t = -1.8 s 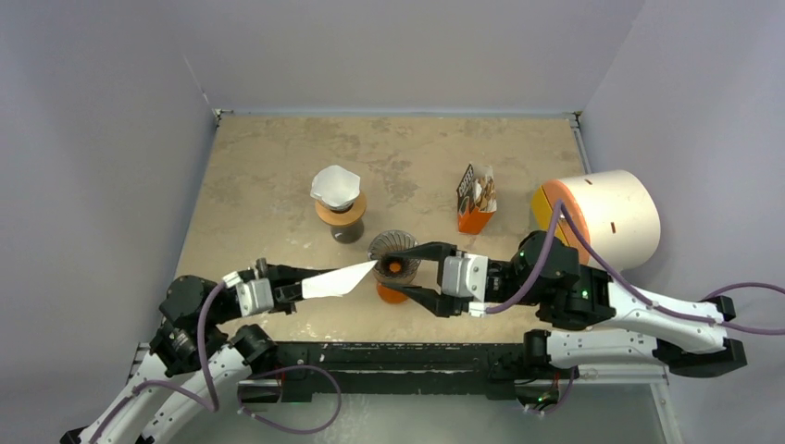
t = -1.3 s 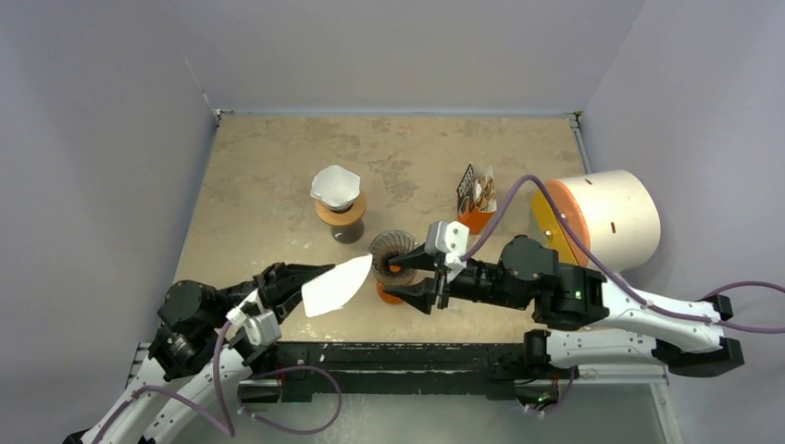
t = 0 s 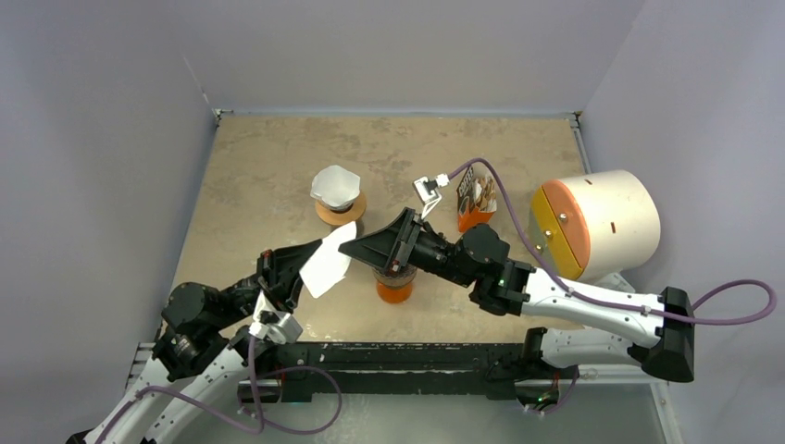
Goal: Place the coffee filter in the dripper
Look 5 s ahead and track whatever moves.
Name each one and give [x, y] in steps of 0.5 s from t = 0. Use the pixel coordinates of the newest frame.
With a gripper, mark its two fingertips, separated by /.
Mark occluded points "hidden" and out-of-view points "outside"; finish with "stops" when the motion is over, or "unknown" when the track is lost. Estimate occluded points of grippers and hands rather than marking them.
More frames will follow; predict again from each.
white paper coffee filter: [326, 261] [322, 263] [318, 262] [319, 256] [332, 259] [345, 261] [346, 249] [345, 251] [345, 253] [350, 268] [357, 281]
robot's left gripper: [324, 241]/[325, 243] [322, 241]/[323, 243] [328, 247]/[329, 249] [338, 252]/[339, 254] [328, 247]/[333, 257] [309, 247]/[318, 270] [324, 244]/[333, 266] [346, 248]/[348, 254] [345, 257]/[347, 266] [339, 261]/[341, 273] [348, 265]/[349, 287]
robot's right gripper: [340, 246]/[342, 246] [335, 248]/[336, 248] [325, 247]/[325, 247] [318, 248]/[318, 248] [341, 245]/[341, 245] [352, 247]/[352, 247] [353, 252]/[353, 252] [345, 261]/[345, 261] [346, 259]/[346, 259] [348, 271]/[348, 271] [348, 291]/[348, 291]

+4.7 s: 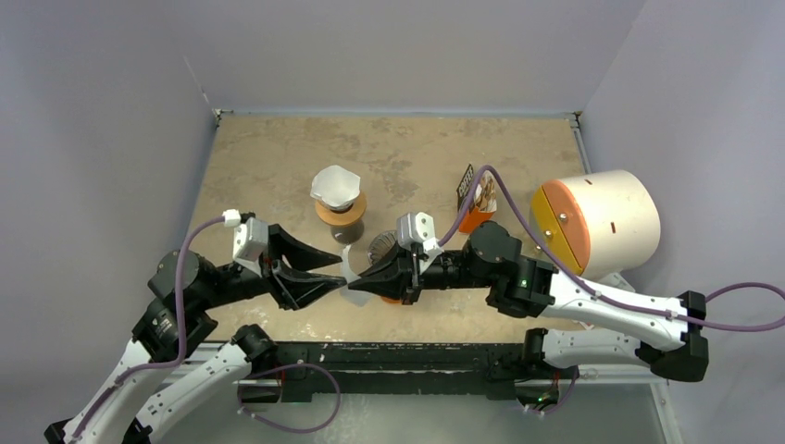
robot's left gripper: [343, 258]/[346, 277] [354, 270]/[352, 292] [358, 274]/[356, 289] [356, 276]/[356, 279] [350, 273]/[350, 274] [341, 276]/[341, 278] stops
robot's right gripper: [348, 283]/[348, 283] [347, 292]/[347, 292] [346, 289]/[346, 289] [347, 289]/[347, 289] [356, 294]/[356, 281] [370, 306]/[369, 295] [364, 308]/[363, 301] stops

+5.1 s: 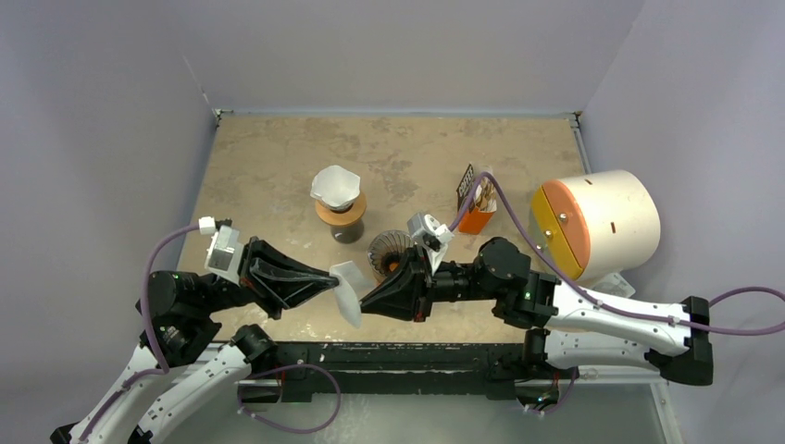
white paper coffee filter: [350, 292] [349, 292] [348, 292] [348, 291] [347, 289] [345, 289] [343, 288] [341, 288] [340, 285] [344, 276] [347, 260]
robot's left gripper: [338, 275]/[338, 277] [339, 275]/[339, 277] [338, 274]/[338, 276] [336, 271]/[336, 273] [337, 271]/[337, 273] [335, 271]/[336, 273] [333, 272]/[334, 274] [332, 272]/[332, 273] [332, 272]/[332, 273] [332, 272]/[332, 274] [303, 255]/[310, 270]
robot's right gripper: [359, 307]/[358, 305] [355, 309]/[355, 308] [351, 311]/[351, 309] [351, 313]/[351, 310] [351, 311]/[350, 308] [344, 309]/[344, 306] [343, 306]/[343, 302] [342, 309]/[342, 302] [336, 309]/[336, 304] [338, 306]/[338, 306] [354, 277]/[354, 277]

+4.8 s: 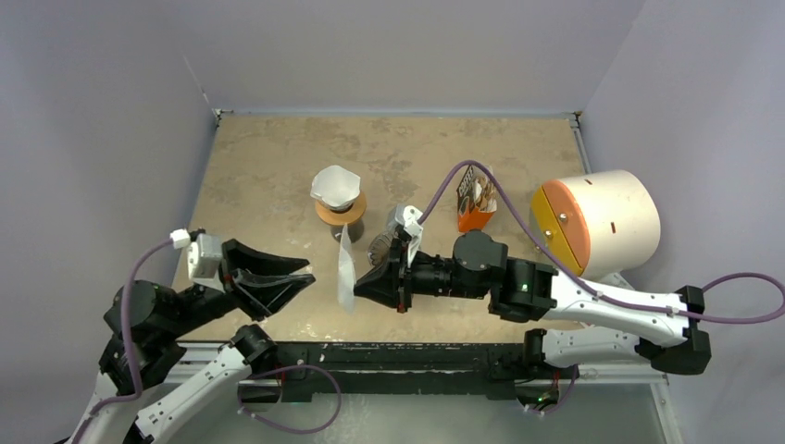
white paper coffee filter: [346, 270] [349, 239] [351, 218] [350, 216] [347, 214] [343, 213] [355, 224] [360, 232] [362, 234] [348, 229] [345, 226]
robot's left gripper: [310, 260]/[314, 273] [333, 246]/[341, 257] [342, 239]/[351, 248] [347, 232]/[358, 239] [342, 228]/[354, 233] [338, 223]/[351, 227] [354, 228]/[360, 231] [359, 232]/[360, 232] [347, 232]/[349, 232] [343, 231]/[344, 231] [338, 229]/[340, 229]
robot's right gripper: [350, 289]/[350, 289] [353, 254]/[353, 254] [358, 238]/[358, 238] [356, 234]/[356, 234] [356, 232]/[356, 232] [346, 242]/[346, 242] [361, 249]/[361, 249] [378, 246]/[378, 246] [388, 245]/[388, 245] [377, 247]/[381, 245] [345, 245]/[345, 245]

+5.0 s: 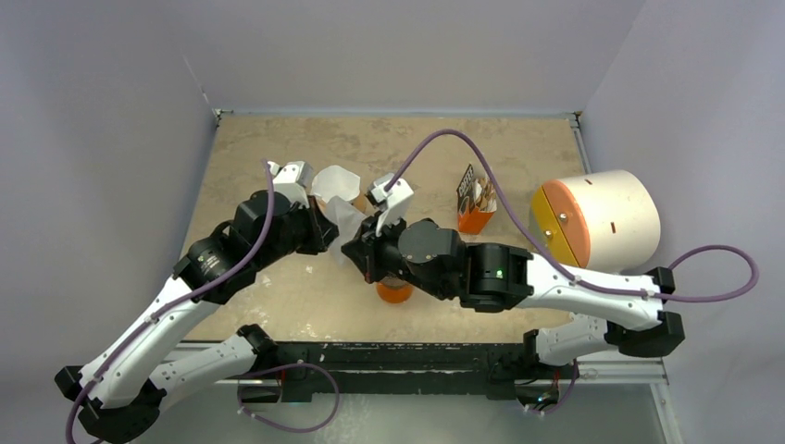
white paper coffee filter: [345, 226] [336, 224] [335, 229] [354, 225] [385, 242] [395, 250] [394, 255] stops
robot's left gripper: [338, 229]/[339, 229] [335, 230]/[337, 230] [335, 236]/[336, 236] [357, 234]/[358, 234] [380, 241]/[381, 242] [388, 247]/[389, 247] [384, 255]/[385, 255] [371, 254]/[376, 254] [330, 246]/[339, 247] [324, 245]/[333, 247] [323, 245]/[333, 247]
robot's right gripper: [343, 245]/[343, 245] [327, 238]/[327, 238] [332, 226]/[332, 226] [359, 232]/[359, 232] [394, 227]/[394, 227] [391, 242]/[391, 242] [393, 252]/[393, 252] [393, 258]/[393, 258] [390, 262]/[399, 257] [384, 263]/[404, 254] [392, 259]/[393, 258]

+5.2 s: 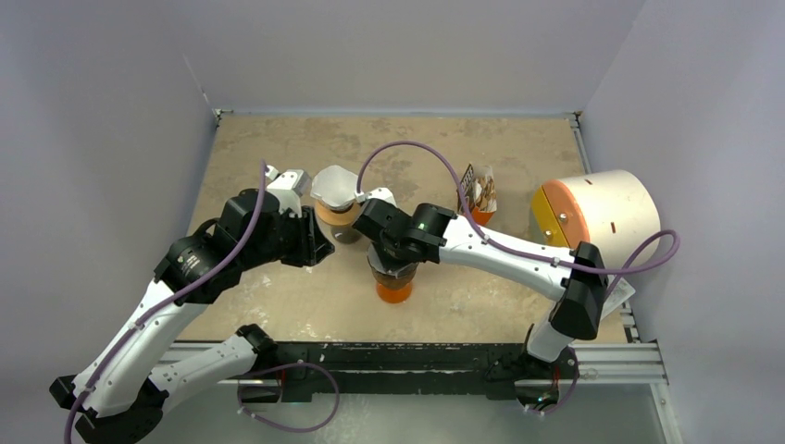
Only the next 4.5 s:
robot's left gripper: [323, 245]/[332, 247] [323, 246]/[332, 247] [323, 246]/[332, 248] [323, 247]/[332, 249] [323, 247]/[332, 249] [322, 248]/[331, 250] [321, 248]/[331, 250] [322, 248]/[331, 250] [317, 247]/[328, 250] [303, 250]/[325, 257]
robot's right gripper: [391, 260]/[391, 260] [392, 263]/[393, 262] [387, 265]/[399, 259] [381, 264]/[400, 254] [385, 259]/[391, 256] [389, 266]/[389, 266] [388, 266]/[390, 264] [382, 258]/[392, 253] [403, 248]/[424, 240] [438, 254]/[478, 243]

